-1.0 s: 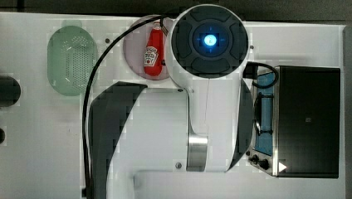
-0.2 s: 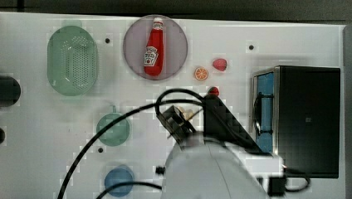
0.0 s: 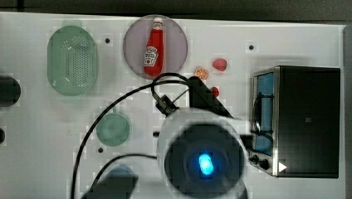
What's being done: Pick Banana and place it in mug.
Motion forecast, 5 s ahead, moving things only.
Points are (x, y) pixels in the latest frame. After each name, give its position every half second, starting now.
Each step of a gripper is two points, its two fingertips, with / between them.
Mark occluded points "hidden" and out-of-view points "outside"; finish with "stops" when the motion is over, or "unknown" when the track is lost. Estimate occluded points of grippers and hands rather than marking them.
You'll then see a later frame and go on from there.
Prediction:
peeled yellow banana: hidden hidden (183, 121) hidden hidden hidden hidden (191, 126) (158, 143) (107, 156) (96, 150)
gripper: (195, 138)/(171, 110) (194, 149)/(176, 131) (203, 125)/(181, 115) (204, 125)/(183, 117) (193, 124)/(175, 118) (189, 118)/(180, 116) (195, 119)/(184, 116) (201, 129)/(187, 125) (169, 132)/(155, 128) (105, 147)/(94, 142) (98, 141)/(87, 136)

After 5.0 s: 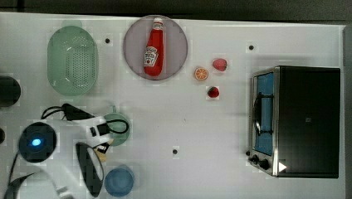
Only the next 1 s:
peeled yellow banana: (95, 150) hidden (114, 130)
gripper: (99, 141)/(89, 135) (119, 139)/(100, 126) (114, 138)/(91, 123)

